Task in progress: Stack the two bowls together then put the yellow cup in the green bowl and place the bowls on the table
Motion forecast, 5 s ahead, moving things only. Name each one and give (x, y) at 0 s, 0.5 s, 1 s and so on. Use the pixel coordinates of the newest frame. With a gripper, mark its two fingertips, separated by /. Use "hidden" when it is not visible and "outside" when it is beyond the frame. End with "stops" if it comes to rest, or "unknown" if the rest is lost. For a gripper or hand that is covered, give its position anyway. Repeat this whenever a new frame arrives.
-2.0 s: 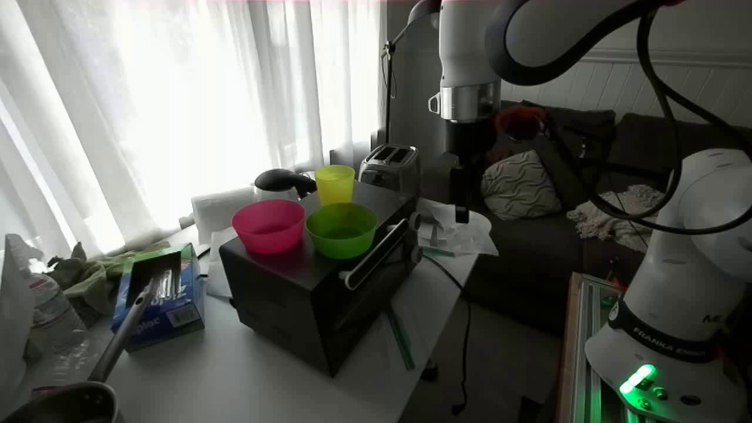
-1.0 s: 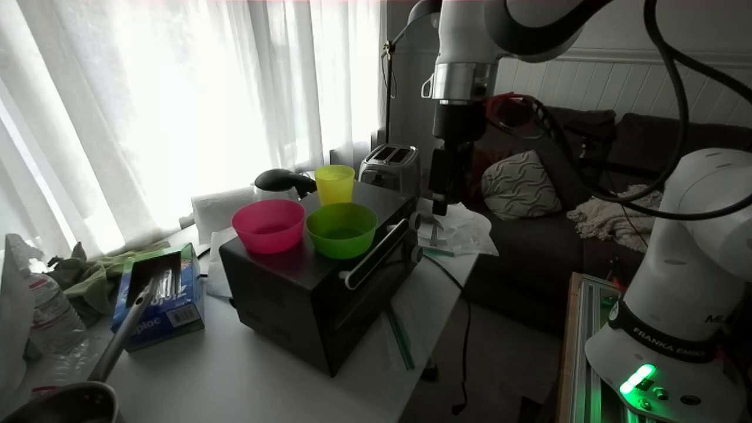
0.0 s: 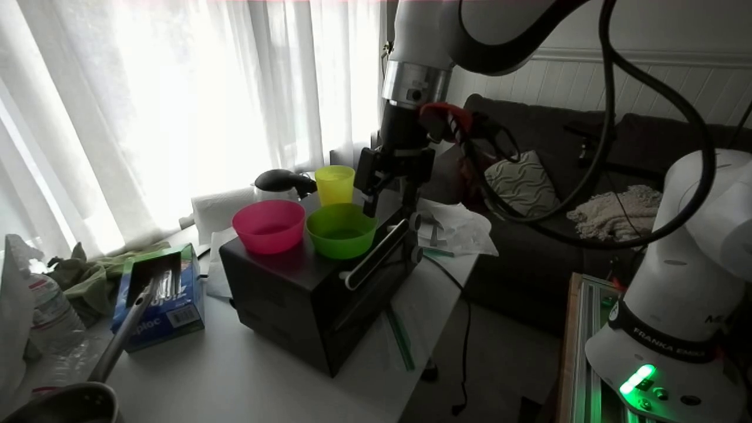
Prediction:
green bowl: (342, 230) (342, 230) (342, 230) (342, 230) (342, 229) (344, 226) (329, 220) (312, 213) (292, 209) (272, 201) (257, 197)
gripper: (406, 205)/(370, 214) (406, 204)/(370, 213) (406, 207)/(368, 215) (407, 212)/(365, 218) (396, 222)/(372, 225) (378, 220)/(377, 220) (361, 213)/(360, 213) (346, 207)/(344, 207) (331, 206)/(329, 206) (311, 192)/(309, 191) (295, 199)/(293, 199)

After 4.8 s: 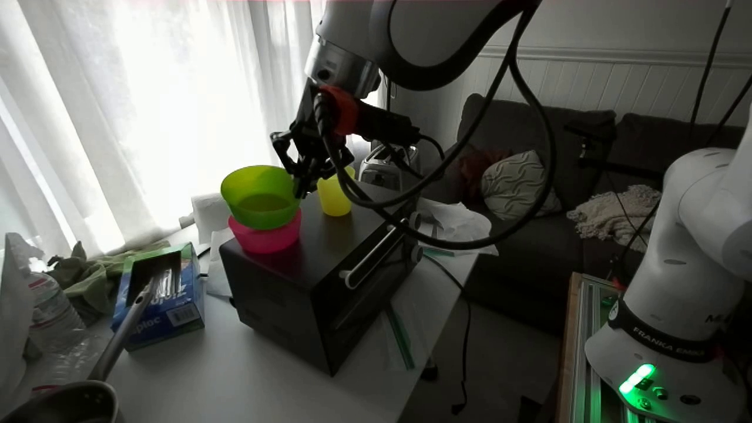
green bowl: (261, 196) (252, 199) (265, 209) (273, 214) stops
yellow cup: (335, 190) (335, 190) (335, 190) (335, 190) (335, 190) (335, 190) (335, 190) (335, 190) (335, 190) (330, 186) (318, 172)
gripper: (300, 195)/(298, 194) (289, 197)/(287, 196) (301, 203)/(299, 203) (308, 206)/(306, 206) (316, 204)/(299, 205) (326, 181)/(284, 180) (345, 157)/(299, 153) (366, 161)/(324, 160) (368, 174)/(337, 175) (356, 182)/(348, 182) (338, 165)/(336, 165)

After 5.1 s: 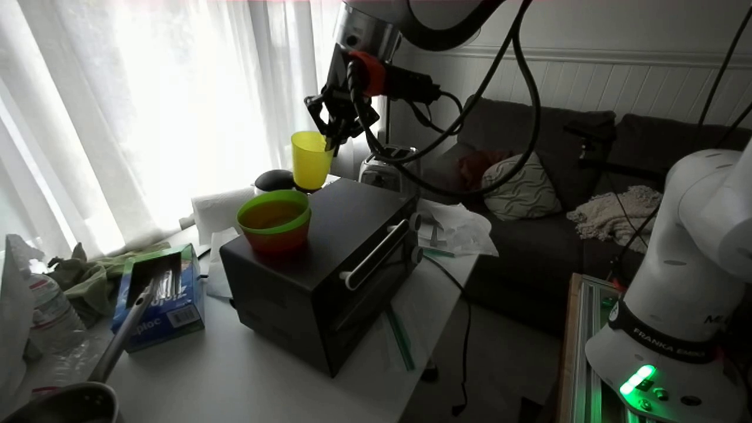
green bowl: (274, 219) (274, 219) (274, 219) (274, 219) (274, 219) (274, 221) (274, 221) (274, 221) (275, 221) (270, 227) (246, 242)
pink bowl: (275, 226) (275, 226) (275, 226) (275, 226) (275, 226) (275, 226) (275, 226) (275, 226) (276, 226) (270, 232) (247, 248)
yellow cup: (311, 160) (305, 152) (293, 175) (285, 187) (282, 190) (287, 204) (287, 204) (287, 205) (288, 206) (282, 210) (261, 221)
gripper: (332, 154)/(330, 154) (325, 146)/(323, 146) (315, 167)/(313, 167) (307, 179)/(305, 179) (302, 179)/(299, 179) (318, 180)/(291, 185) (333, 191)/(285, 200) (335, 205)/(287, 212) (327, 217)/(298, 221) (309, 219)/(304, 219) (296, 226)/(291, 227)

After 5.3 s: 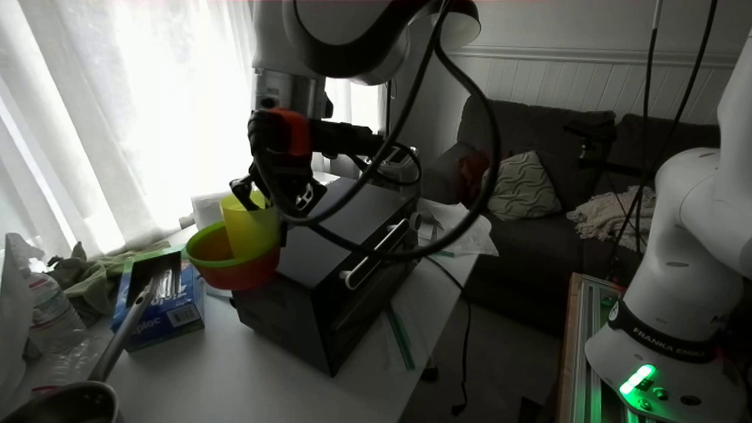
green bowl: (234, 250) (225, 264) (192, 309) (175, 362) (168, 419) hidden hidden hidden hidden hidden hidden
pink bowl: (235, 256) (226, 269) (194, 316) hidden hidden hidden hidden hidden hidden hidden hidden
yellow cup: (250, 227) (245, 238) (217, 280) (197, 337) (182, 403) (174, 418) hidden hidden hidden hidden hidden
gripper: (281, 242)/(276, 242) (275, 253)/(269, 254) (264, 272)/(258, 273) (221, 342)/(214, 346) (228, 403)/(221, 408) outside outside outside outside outside (225, 401)/outside

